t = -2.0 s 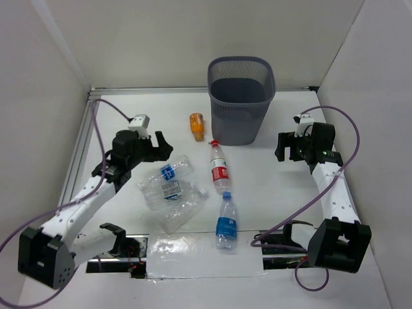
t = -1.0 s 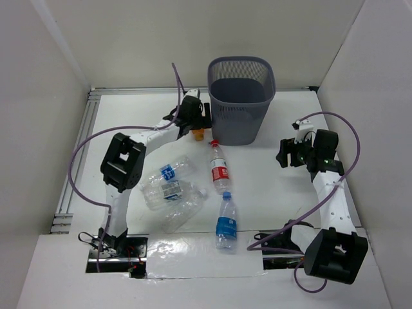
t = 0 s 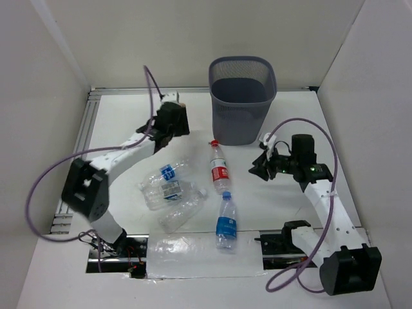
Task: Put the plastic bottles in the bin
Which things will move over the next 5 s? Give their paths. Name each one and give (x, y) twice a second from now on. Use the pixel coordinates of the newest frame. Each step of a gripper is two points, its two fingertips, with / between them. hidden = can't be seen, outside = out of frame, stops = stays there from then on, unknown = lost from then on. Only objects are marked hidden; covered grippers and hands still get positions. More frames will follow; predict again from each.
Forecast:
small orange bottle: (181, 115) (207, 55) (246, 113) (226, 113) stops
bottle with red cap and red label: (220, 167) (220, 167) (220, 167) (219, 166) (215, 156) (202, 126) (219, 71) (234, 109) stops
clear bottle with narrow blue label: (167, 173) (167, 173) (167, 173) (167, 173) (167, 173) (167, 173) (167, 173) (168, 167) (183, 123) (231, 60) (244, 91)
robot's left gripper: (173, 127)/(187, 125) (204, 67)/(218, 67) (224, 72)/(245, 73) (162, 119)/(186, 124) (150, 157)/(172, 165) (152, 157)/(171, 167) (162, 157)/(177, 170) (168, 163)/(178, 173) (184, 104)/(190, 108) (234, 42)/(240, 47) (239, 50)/(255, 57)
robot's right gripper: (249, 170)/(253, 163) (241, 173)/(245, 167) (233, 177)/(244, 165) (217, 183)/(234, 172) (217, 172)/(226, 169) (203, 150)/(211, 141) (230, 74)/(242, 69) (250, 85)/(268, 76) (267, 123)/(267, 123) (256, 168)/(257, 163) (249, 197)/(249, 173)

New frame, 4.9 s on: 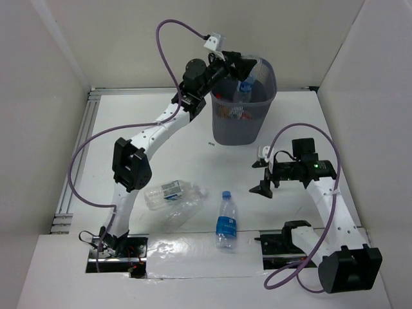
clear bottle with narrow blue label: (245, 88) (239, 111) stops
bottle with blue cap and wide blue label: (226, 222) (226, 222) (222, 215) (212, 195) (222, 99) (237, 86) (241, 97) (241, 98) (241, 98) (241, 100) (241, 101)
wide clear bottle with dark and white label: (169, 193) (169, 193) (169, 193) (169, 193) (169, 193) (169, 193) (168, 193) (180, 148) (221, 82) (236, 85) (236, 90)
clear unlabelled bottle: (183, 211) (183, 211) (183, 211) (183, 211) (183, 211) (183, 211) (186, 213) (185, 210) (180, 203) (178, 198) (175, 193)
robot's left gripper: (240, 53)/(255, 59) (193, 86)/(214, 94) (147, 166)/(168, 168) (152, 177)/(173, 182) (162, 170)/(178, 182) (164, 168)/(179, 182) (171, 182)/(183, 198) (181, 150)/(191, 159) (216, 59)/(230, 70) (232, 58)/(251, 66) (140, 111)/(164, 119)
robot's right gripper: (249, 190)/(252, 167) (244, 208)/(232, 187) (237, 219)/(217, 208) (226, 209)/(214, 200) (218, 101)/(225, 81) (237, 79)/(252, 63) (252, 83)/(268, 66) (258, 118)/(258, 118) (249, 167)/(251, 147) (242, 182)/(241, 157) (201, 201)/(192, 180)

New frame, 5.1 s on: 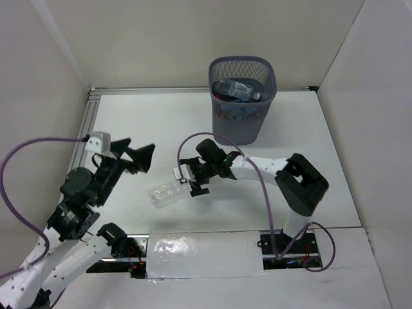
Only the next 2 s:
clear unlabelled bottle: (174, 192) (161, 194) (163, 107) (229, 58) (244, 84)
robot's left gripper: (131, 138)/(154, 143) (126, 157)/(148, 160) (126, 149)/(147, 157) (144, 144)/(163, 154) (161, 149)/(179, 159)
robot's right gripper: (190, 194)/(183, 173) (176, 192)/(170, 180) (179, 118)/(181, 102) (237, 76)/(247, 63) (252, 68)/(274, 55)

